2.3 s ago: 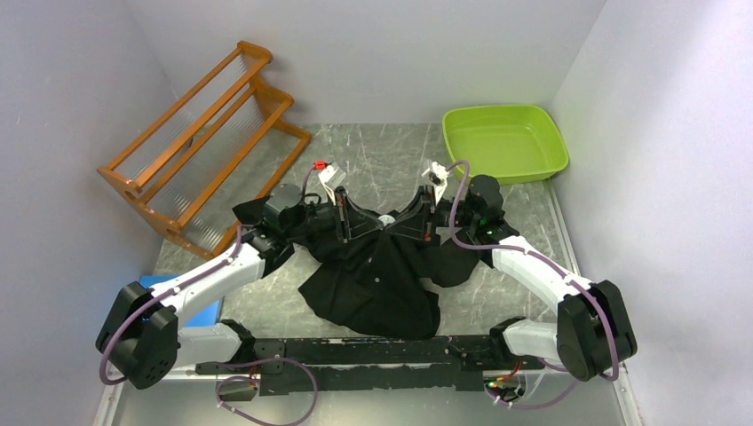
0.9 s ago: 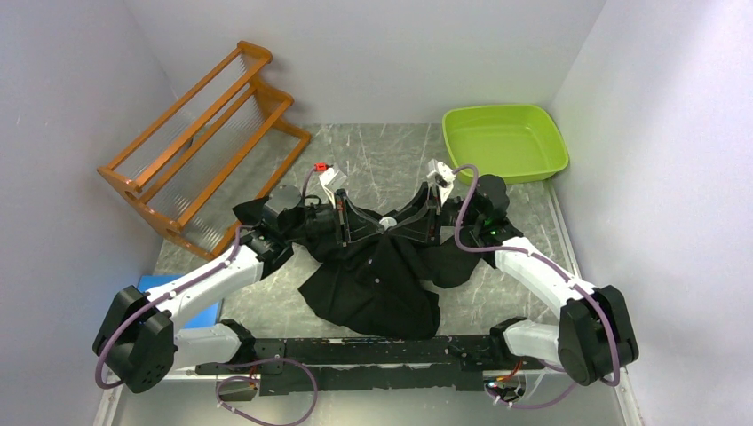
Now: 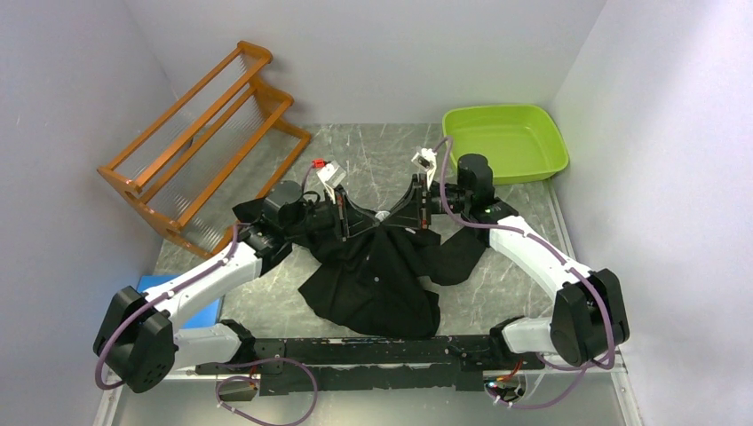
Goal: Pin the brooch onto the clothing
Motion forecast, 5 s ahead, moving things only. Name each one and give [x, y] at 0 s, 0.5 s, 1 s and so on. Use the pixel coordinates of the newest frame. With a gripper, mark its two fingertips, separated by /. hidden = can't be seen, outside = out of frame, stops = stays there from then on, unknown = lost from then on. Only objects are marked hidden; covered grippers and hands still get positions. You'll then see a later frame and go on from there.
robot's right gripper: [383, 220]/[384, 217] [383, 218]/[383, 216] [383, 221]/[384, 219] [393, 208]/[393, 207] [389, 228]/[391, 203] [387, 238]/[381, 217] [384, 236]/[379, 226] [380, 226]/[380, 224] [377, 224]/[378, 223] [379, 224]/[379, 223] [384, 224]/[385, 222]

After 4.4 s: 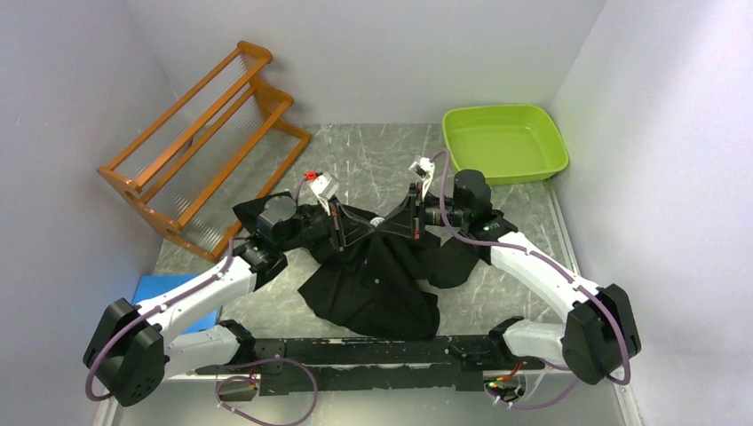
round blue brooch: [376, 221] [379, 222] [378, 223] [376, 226] [378, 228] [378, 229] [378, 232] [379, 234] [380, 236] [377, 240] [373, 243]
robot's left gripper: [375, 227]/[375, 227] [376, 228]/[376, 228] [375, 227]/[375, 227] [372, 232]/[372, 232] [374, 233]/[374, 233] [373, 233]/[373, 233] [374, 233]/[374, 233] [374, 227]/[379, 242] [351, 197]/[371, 227] [314, 192]/[342, 193] [324, 214]/[336, 214]
robot's right gripper: [379, 224]/[379, 223] [383, 224]/[384, 222] [388, 219]/[389, 218] [395, 209]/[400, 202] [386, 240]/[394, 210] [384, 245]/[388, 211] [379, 239]/[381, 214] [391, 231]/[406, 199] [408, 217]/[432, 212] [411, 238]/[435, 238] [402, 235]/[414, 235]

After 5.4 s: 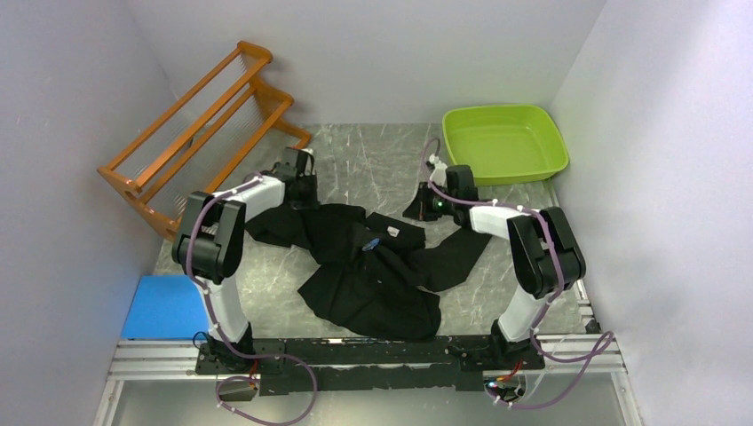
round blue brooch: [371, 245] [371, 245] [368, 247] [358, 251] [348, 243] [360, 215] [363, 211] [362, 212] [363, 216] [365, 224] [364, 227]
black button-up shirt: [371, 265] [371, 265] [371, 265] [370, 258] [367, 242] [368, 233] [368, 231] [368, 231] [367, 232] [358, 239] [354, 244]
robot's left gripper: [317, 207]/[317, 207] [318, 198]/[339, 199] [344, 215]/[352, 218] [329, 212]/[329, 212] [310, 154]/[310, 154] [286, 118]/[307, 115] [286, 196]/[311, 188] [295, 288]/[320, 277] [304, 283]/[304, 283] [277, 295]/[277, 295] [240, 310]/[269, 287]
robot's right gripper: [404, 214]/[404, 214] [401, 225]/[421, 227] [379, 229]/[397, 226] [391, 216]/[391, 216] [394, 143]/[394, 143] [402, 103]/[422, 102] [417, 164]/[442, 167] [412, 260]/[432, 266] [412, 291]/[412, 291] [423, 287]/[439, 291] [424, 250]/[448, 256]

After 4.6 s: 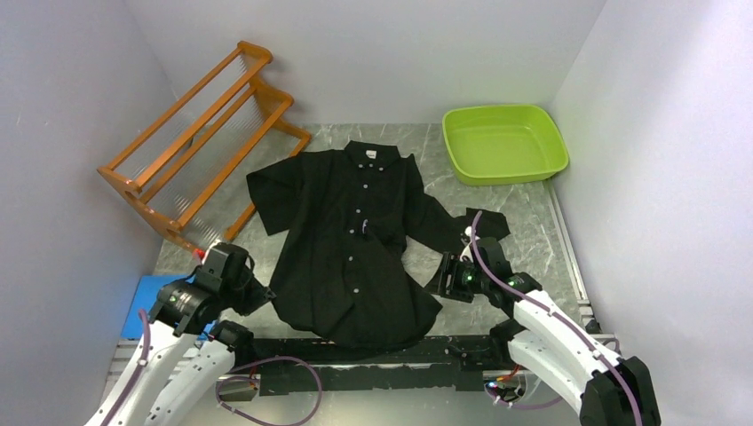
round blue brooch: [365, 225] [364, 227] [365, 227] [374, 229] [387, 233] [387, 233] [386, 232] [383, 229] stops
robot's left gripper: [272, 295]/[272, 295] [239, 305]/[269, 282] [296, 261]/[324, 249] [306, 252]/[318, 243] [293, 257]/[307, 244] [300, 194]/[321, 186] [312, 182]/[313, 182] [292, 186]/[312, 176] [292, 204]/[318, 194] [251, 252]/[278, 233] [235, 270]/[260, 242]
robot's right gripper: [425, 288]/[441, 293] [424, 240]/[450, 245] [440, 215]/[443, 216] [494, 217]/[494, 217] [490, 185]/[512, 202] [411, 196]/[435, 201] [390, 160]/[411, 163] [389, 154]/[411, 159] [417, 191]/[441, 194] [417, 290]/[439, 296] [421, 312]/[427, 314]

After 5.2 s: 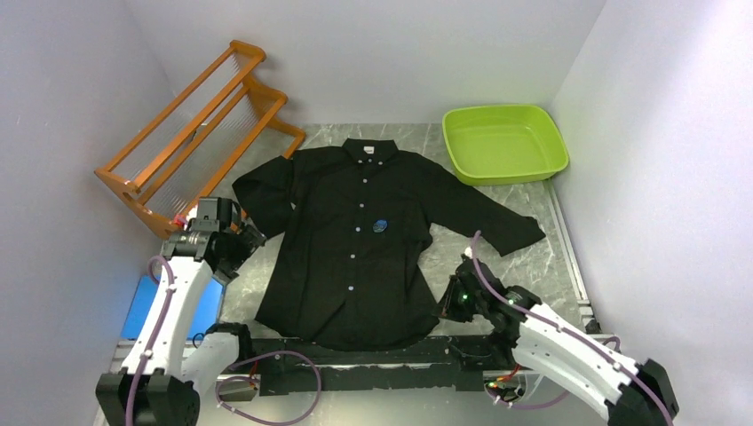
robot's left gripper: [236, 273]/[260, 245] [238, 269]/[256, 246] [232, 252]/[247, 233] [230, 245]/[242, 229] [241, 234]/[258, 218] [242, 230]/[262, 217] [239, 221]/[262, 209] [232, 212]/[259, 198] [202, 198]/[234, 179] stops
robot's right gripper: [434, 311]/[434, 312] [445, 282]/[462, 292] [432, 267]/[457, 277] [427, 267]/[451, 275] [419, 263]/[443, 267] [413, 261]/[437, 261] [404, 263]/[427, 261] [345, 238]/[363, 232] [270, 240]/[279, 239] [243, 245]/[249, 247] [247, 227]/[251, 228]

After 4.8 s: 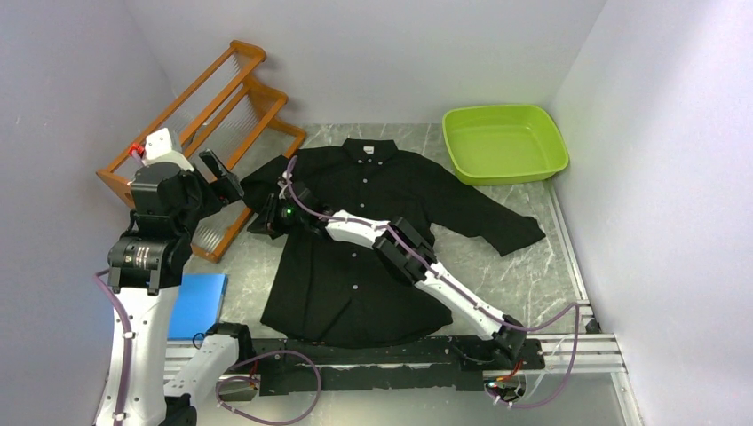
robot's left gripper: [199, 192]/[235, 176] [212, 201]/[245, 188] [232, 227]/[255, 220] [243, 236]/[250, 234] [238, 228]/[249, 227] [231, 228]/[242, 227] [231, 232]/[237, 232] [232, 234]/[234, 234] [250, 234]/[250, 234] [243, 231]/[257, 230] [232, 232]/[249, 230]
robot's right gripper: [248, 230]/[252, 232] [256, 232]/[260, 234] [317, 191]/[322, 193] [324, 213]/[329, 215] [337, 210]/[340, 213] [338, 212]/[341, 215] [338, 214]/[341, 217] stops

